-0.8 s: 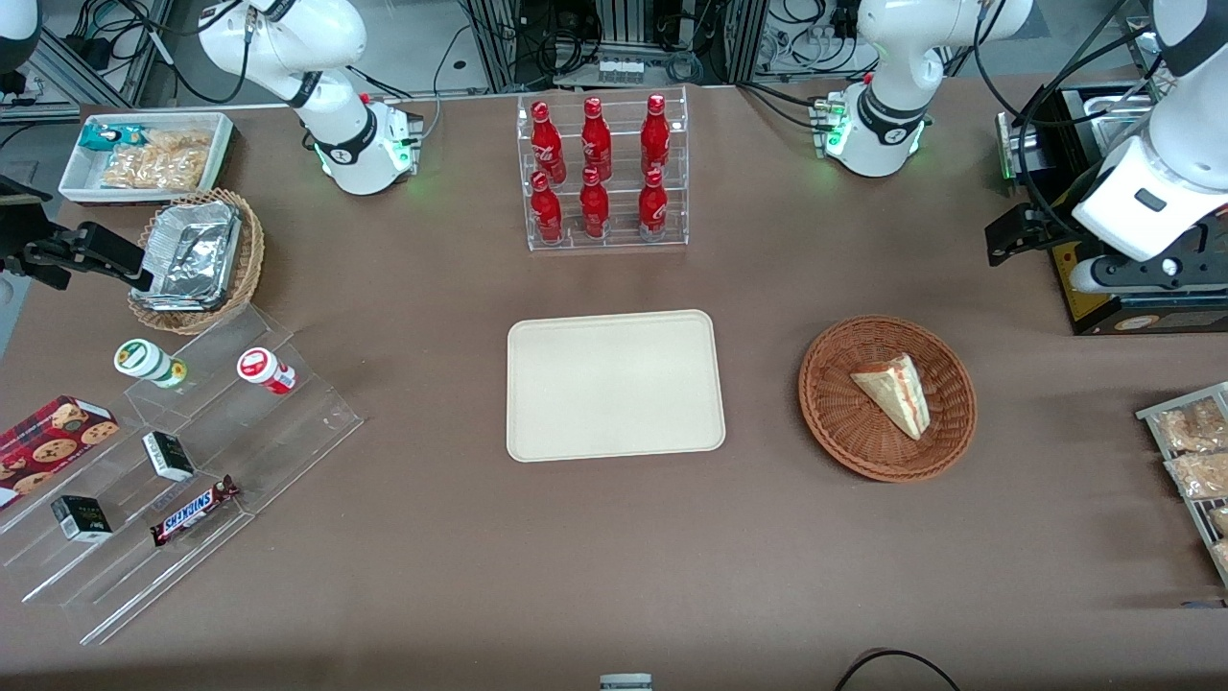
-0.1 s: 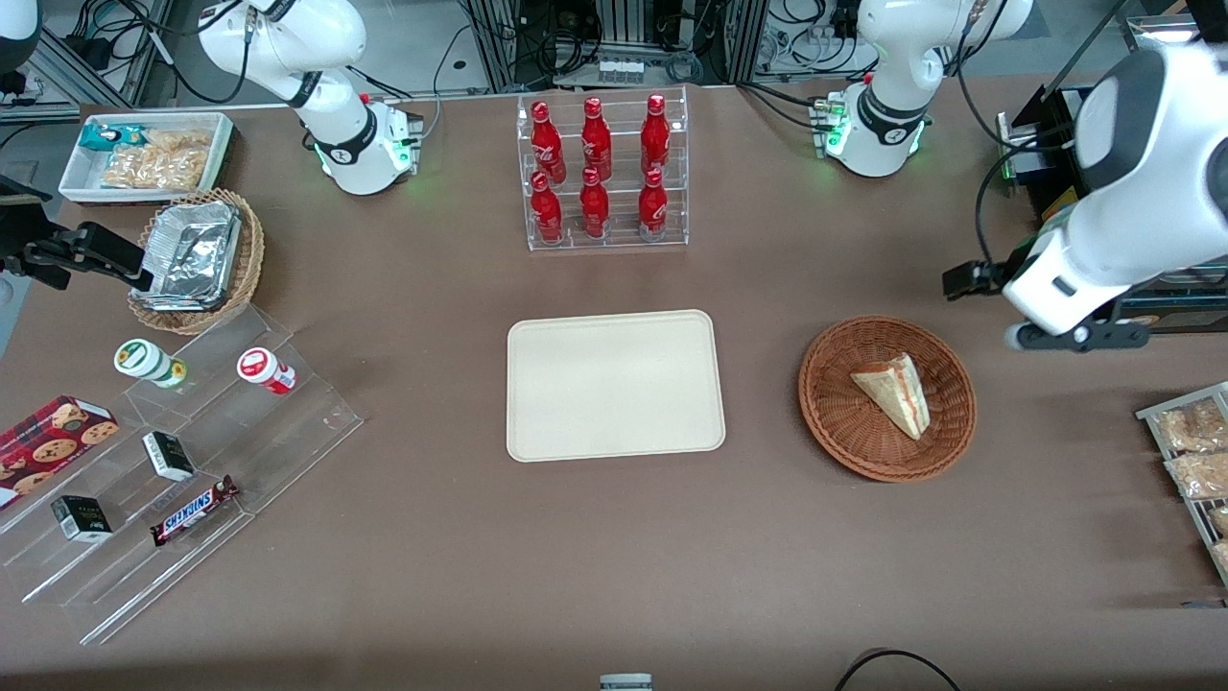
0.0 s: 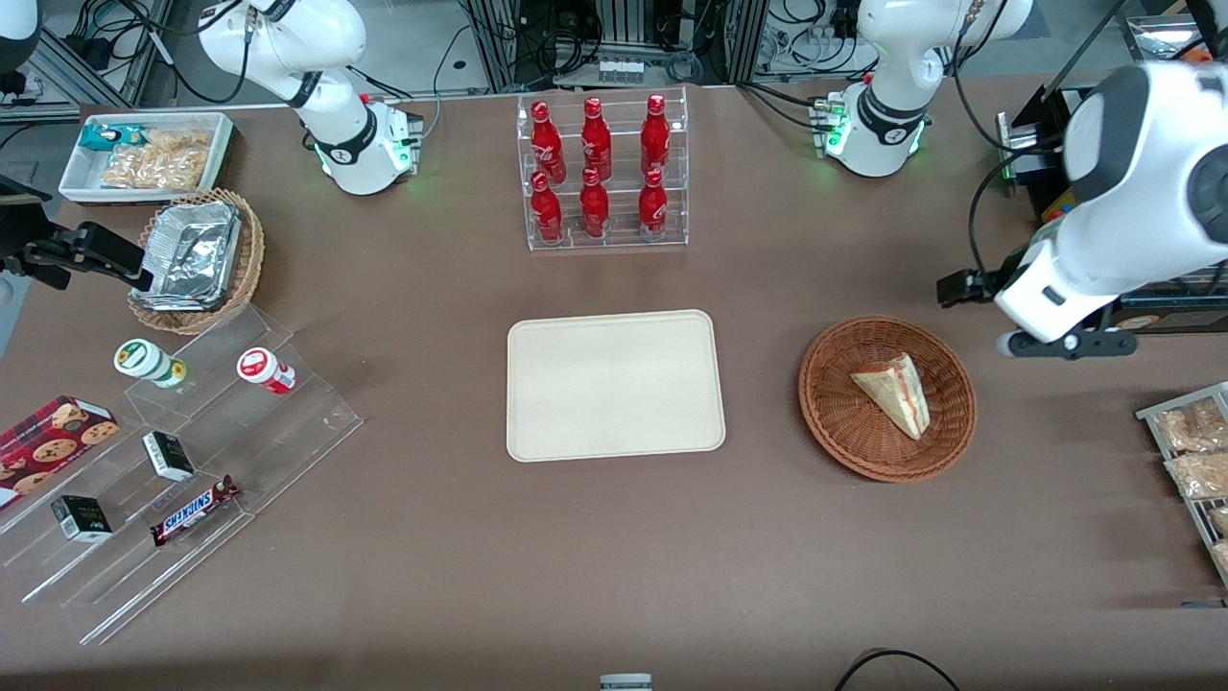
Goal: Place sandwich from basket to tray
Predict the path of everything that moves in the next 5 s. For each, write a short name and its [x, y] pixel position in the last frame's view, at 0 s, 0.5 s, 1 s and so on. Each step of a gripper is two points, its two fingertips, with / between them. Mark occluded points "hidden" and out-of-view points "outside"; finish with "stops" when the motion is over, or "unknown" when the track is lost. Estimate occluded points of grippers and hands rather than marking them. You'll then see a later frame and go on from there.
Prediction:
wrapped triangular sandwich: [894, 393] [894, 393] [894, 393] [894, 393] [883, 392] [867, 390] [826, 390] [715, 393] [645, 388] [624, 385] [620, 384]
right gripper: [940, 305]/[938, 284] [908, 345]/[909, 324] [901, 369]/[909, 348] [893, 393]/[908, 372] [878, 393]/[896, 375] [859, 381]/[880, 367] [813, 371]/[838, 362] [697, 373]/[725, 371] [631, 381]/[659, 381] [609, 383]/[640, 383] [604, 382]/[638, 382]

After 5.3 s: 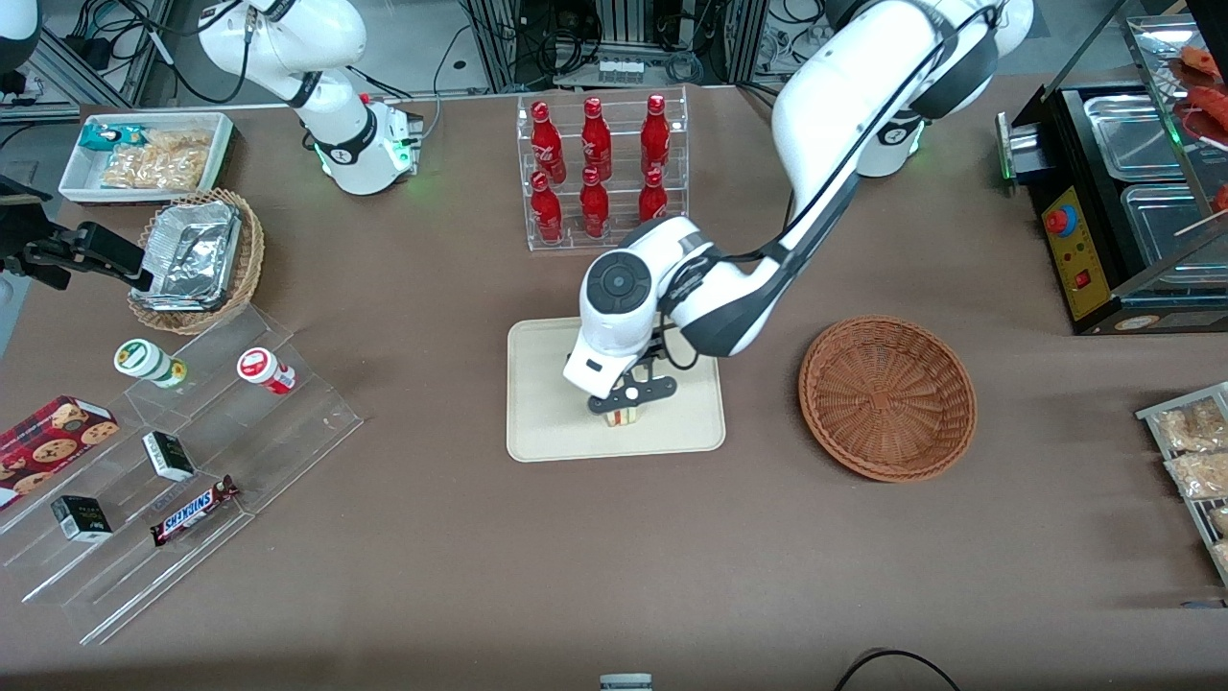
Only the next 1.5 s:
right gripper: [601, 382]/[637, 382] [654, 380]/[690, 380] [758, 389]/[789, 380] [844, 347]/[865, 335]

